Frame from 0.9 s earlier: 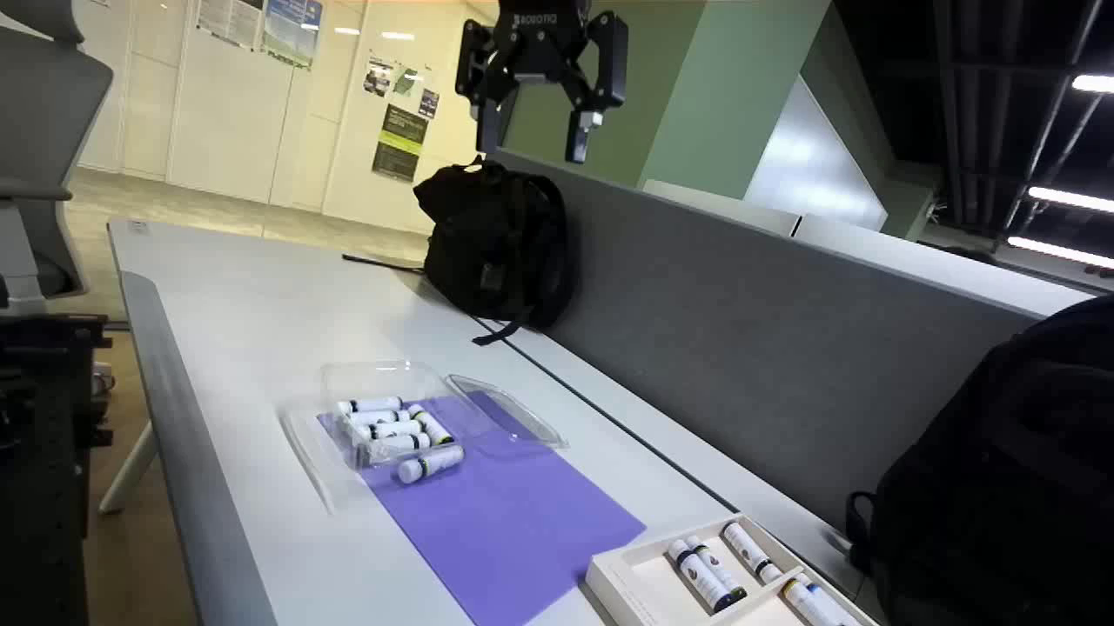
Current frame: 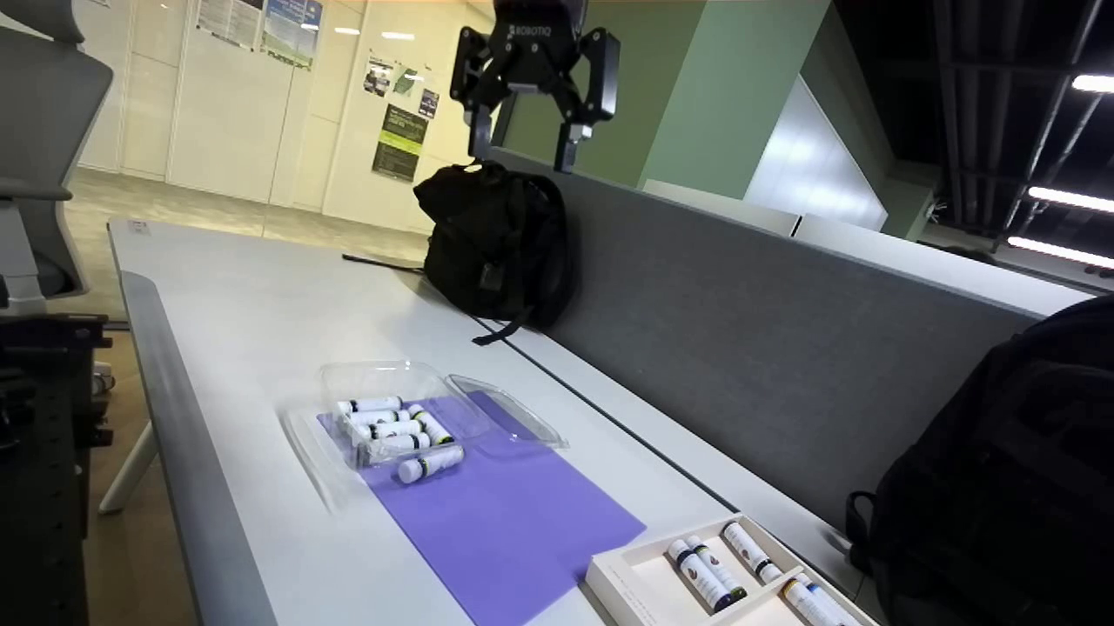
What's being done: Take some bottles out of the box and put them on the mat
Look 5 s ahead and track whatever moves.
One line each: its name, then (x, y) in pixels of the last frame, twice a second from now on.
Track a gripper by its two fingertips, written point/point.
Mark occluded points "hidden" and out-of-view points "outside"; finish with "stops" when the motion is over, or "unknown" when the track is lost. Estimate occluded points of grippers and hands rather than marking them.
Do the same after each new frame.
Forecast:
white bottle with dark cap: (393, 447) (393, 447) (393, 447) (393, 447) (393, 447) (393, 447) (392, 447) (391, 444) (389, 440) (388, 437) (392, 419)
white bottle with white cap: (390, 431) (390, 431) (390, 431) (390, 431) (390, 431) (389, 431) (388, 431) (388, 427) (388, 421) (388, 416) (395, 398)
small white bottle: (376, 419) (376, 419) (376, 419) (376, 419) (376, 419) (376, 419) (378, 419) (379, 424) (381, 430) (383, 436) (390, 436)
gripper: (562, 172)/(483, 158) (533, 226)/(461, 202) (504, 287)/(442, 255) (505, 287)/(444, 255) (481, 336)/(421, 299) (439, 422)/(384, 380) (409, 457)/(356, 413) (404, 453)/(351, 410) (396, 475)/(345, 429) (392, 469)/(361, 444) (378, 455)/(377, 454)

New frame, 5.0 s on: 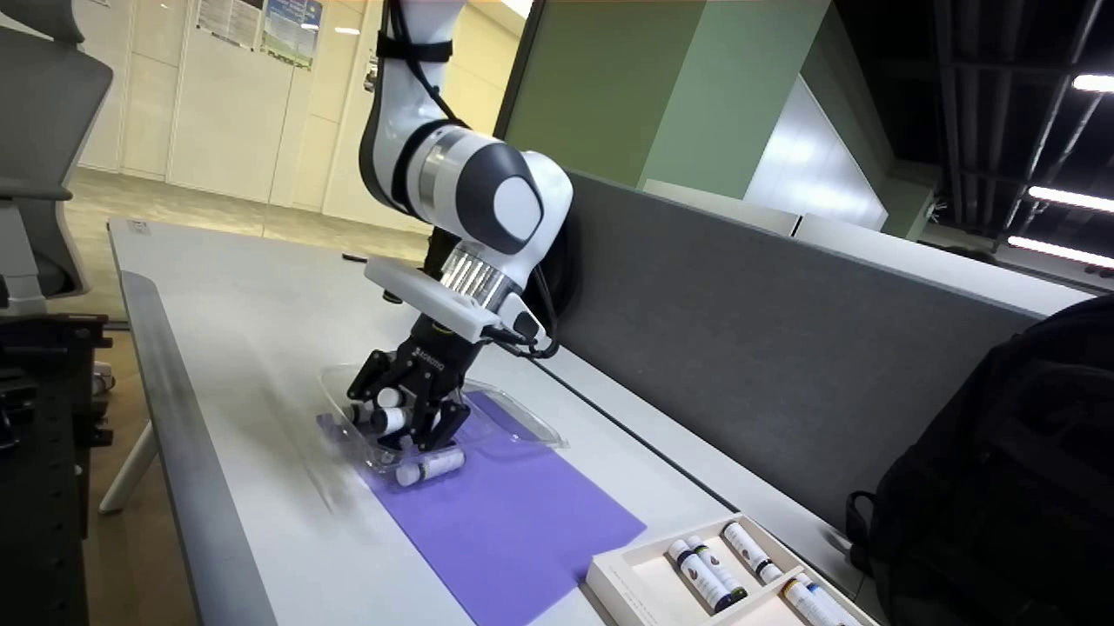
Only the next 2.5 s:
white bottle with dark cap: (392, 419) (431, 349) (470, 421) (509, 503) (505, 553) (504, 560)
white bottle with white cap: (395, 398) (434, 328) (472, 396) (510, 475) (500, 522) (490, 524)
gripper: (378, 455)/(377, 454) (415, 387)/(415, 387) (504, 397)/(504, 397) (533, 531)/(533, 531) (480, 606)/(479, 605) (519, 569)/(486, 536)

